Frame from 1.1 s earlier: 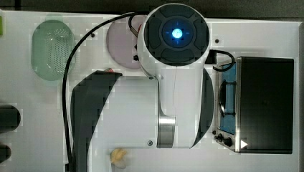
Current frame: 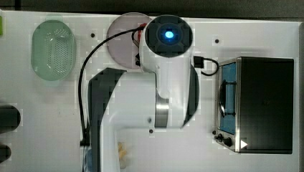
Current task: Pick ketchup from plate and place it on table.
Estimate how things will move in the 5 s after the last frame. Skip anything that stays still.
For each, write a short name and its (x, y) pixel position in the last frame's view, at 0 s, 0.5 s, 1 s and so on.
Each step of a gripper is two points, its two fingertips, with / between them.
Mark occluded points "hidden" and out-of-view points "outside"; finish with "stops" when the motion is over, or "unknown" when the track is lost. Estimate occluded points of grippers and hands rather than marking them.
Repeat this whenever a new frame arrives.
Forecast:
red ketchup bottle: (143, 43) hidden hidden hidden hidden hidden hidden (146, 56) (157, 68) (164, 84) (159, 99)
gripper: (167, 87)/(147, 68) (161, 78)/(142, 62) (160, 68)/(140, 59) (157, 58)/(137, 54) (157, 51)/(137, 49) (154, 42)/(137, 41) (152, 42)/(138, 41) (151, 50)/(136, 48) (168, 53)/(148, 50) (179, 84)/(162, 79) (171, 106)/(158, 102)

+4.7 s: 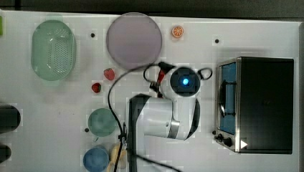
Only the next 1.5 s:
red ketchup bottle: (163, 92) (157, 104) stops
gripper: (175, 95)/(160, 90) (169, 107)/(156, 102) (170, 101)/(151, 95) (172, 91)/(152, 80)

